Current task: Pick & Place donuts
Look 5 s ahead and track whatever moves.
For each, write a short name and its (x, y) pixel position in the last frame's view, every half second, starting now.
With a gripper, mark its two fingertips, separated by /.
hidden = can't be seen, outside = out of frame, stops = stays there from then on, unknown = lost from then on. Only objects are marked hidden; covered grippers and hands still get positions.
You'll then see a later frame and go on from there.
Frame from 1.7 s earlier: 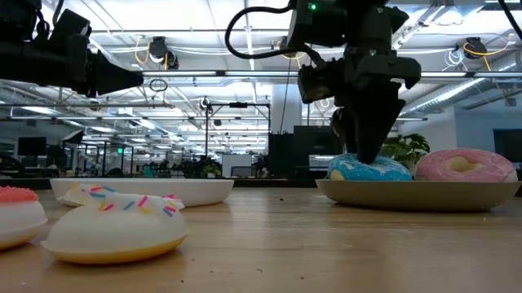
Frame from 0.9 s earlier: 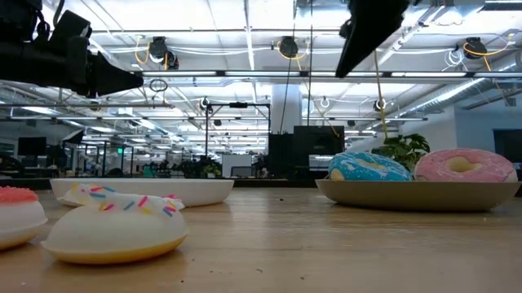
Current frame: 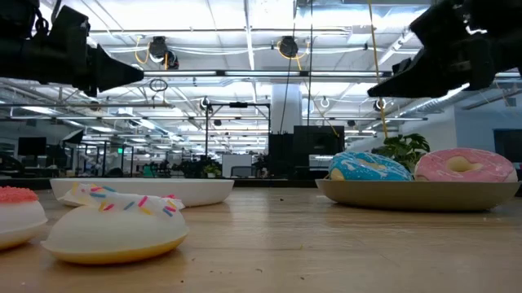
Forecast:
robot's left gripper: (146, 75)/(146, 73) (145, 53)/(145, 50) (148, 77)/(148, 75) (157, 51)/(156, 49) (52, 24)/(43, 18) outside outside outside outside outside outside
robot's right gripper: (373, 85)/(373, 85) (407, 35)/(407, 35) (410, 22)/(410, 22) (409, 20)/(409, 20) (410, 24)/(410, 24) (410, 26)/(410, 26) (410, 28)/(410, 28) stops

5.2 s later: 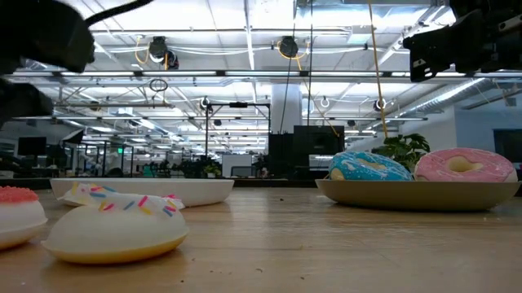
small blue-topped donut: hidden (25, 67) (108, 72) (131, 112) (153, 151) (167, 176) (168, 181) (170, 185) stops
robot's left gripper: outside (36, 85)/(16, 66) (121, 87)/(120, 75) (171, 125)/(173, 118) (177, 173)/(178, 171) (174, 186)/(172, 186) (176, 184)/(170, 187) (189, 157)/(176, 161) (173, 29)/(155, 4) (77, 38)/(74, 36) (64, 118)/outside
robot's right gripper: (410, 31)/(410, 31) (410, 33)/(410, 33) (411, 36)/(411, 36) (411, 39)/(411, 39) (411, 43)/(411, 43) (411, 43)/(411, 43) (411, 43)/(411, 43) (411, 43)/(411, 43) (411, 43)/(411, 43) (411, 40)/(411, 40) (411, 38)/(411, 38)

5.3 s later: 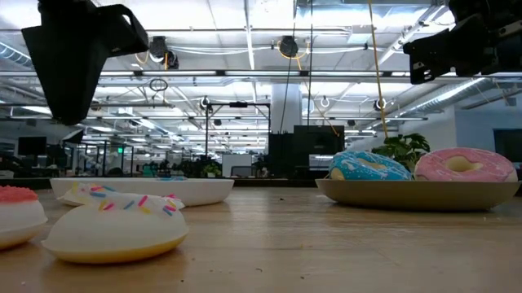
small red-topped donut: (10, 217) (10, 217) (10, 217) (10, 217) (10, 217) (10, 217) (12, 196) (16, 160) (90, 76) (116, 111) (111, 164)
robot's left gripper: (68, 124)/outside (54, 114)/outside (42, 156)/outside (15, 207)/outside (20, 239)/outside (35, 242)/outside (23, 264)/outside outside (108, 64)/(98, 50) (133, 120)/(128, 118) (118, 177)/(114, 178)

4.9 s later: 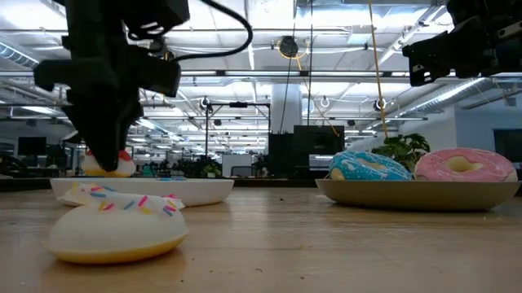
small red-topped donut: (108, 164) (120, 168) (117, 175) (118, 181) stops
robot's left gripper: (117, 175)/(112, 175) (128, 177)/(125, 178) (127, 184)/(122, 186) (132, 183)/(119, 188) (160, 123)/(150, 108) (133, 46)/(117, 23) outside outside (38, 85)/(34, 83) outside outside

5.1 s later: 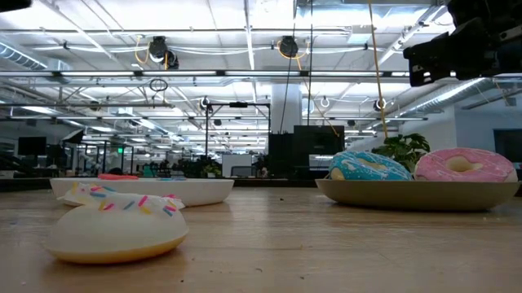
small chocolate-topped donut: hidden hidden hidden hidden hidden hidden hidden hidden (7, 3) (108, 47) (187, 119)
robot's left gripper: outside outside outside outside outside outside outside outside outside (125, 72)/(110, 62) (211, 138)/(207, 138)

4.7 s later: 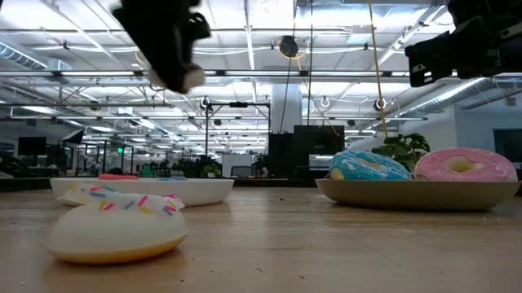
small chocolate-topped donut: (176, 77) (194, 148) (179, 173) (177, 177) (181, 179) (180, 179) hidden hidden hidden hidden hidden
robot's left gripper: (183, 96)/(176, 94) (204, 163)/(198, 164) (184, 191)/(178, 193) (185, 191)/(173, 194) (193, 189)/(177, 194) (196, 187)/(178, 194) (201, 182)/(173, 193) (215, 100)/(209, 89) (185, 47)/(184, 46) (191, 97)/(191, 97) (203, 111)/(203, 110)

